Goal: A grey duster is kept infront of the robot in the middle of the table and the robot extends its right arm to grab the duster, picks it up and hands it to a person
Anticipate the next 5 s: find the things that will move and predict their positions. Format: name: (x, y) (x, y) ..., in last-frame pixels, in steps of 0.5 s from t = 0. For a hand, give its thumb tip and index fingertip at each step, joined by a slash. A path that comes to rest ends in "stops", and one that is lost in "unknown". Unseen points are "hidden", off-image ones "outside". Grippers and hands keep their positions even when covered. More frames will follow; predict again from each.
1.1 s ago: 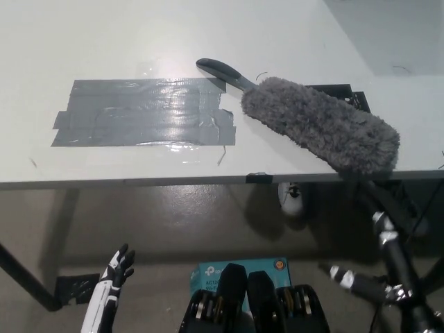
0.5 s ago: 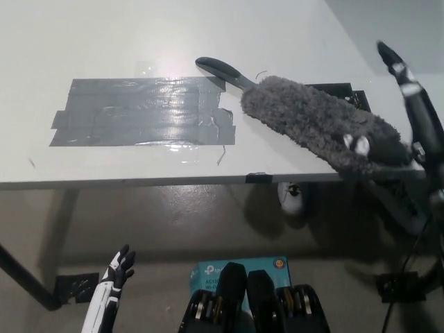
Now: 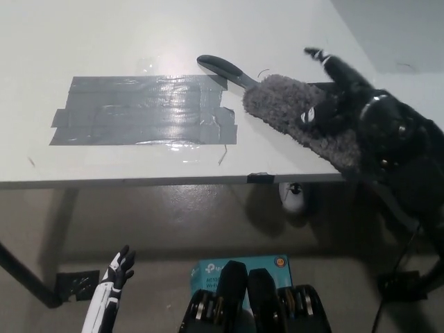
grey fluffy duster: (309, 119) (309, 118) (311, 117) (313, 107) (324, 107) (323, 101) (307, 83) (284, 68) (243, 49) hidden hidden
left robot hand: (132, 272)/(135, 253) (133, 267)/(135, 248) (133, 263)/(135, 244) (133, 259)/(135, 241) (133, 257)/(135, 238) (133, 256)/(135, 237) (134, 256)/(135, 237) (134, 255)/(135, 236) (133, 253)/(135, 234) (135, 244)/(134, 224) (137, 243)/(135, 221)
right robot hand: (300, 123)/(306, 50) (292, 142)/(303, 83) (300, 137)/(309, 87) (312, 123)/(323, 87) (317, 112)/(333, 91) (311, 97)/(327, 90) (300, 76)/(314, 85) (289, 73)/(291, 79) (266, 74)/(250, 74) (305, 117)/(273, 87) (323, 191)/(320, 148)

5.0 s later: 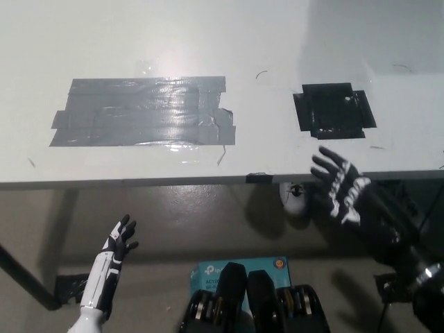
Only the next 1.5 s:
right robot hand: (323, 191)/(320, 148) (317, 245)/(341, 205) (313, 264)/(343, 216) (307, 268)/(337, 213)

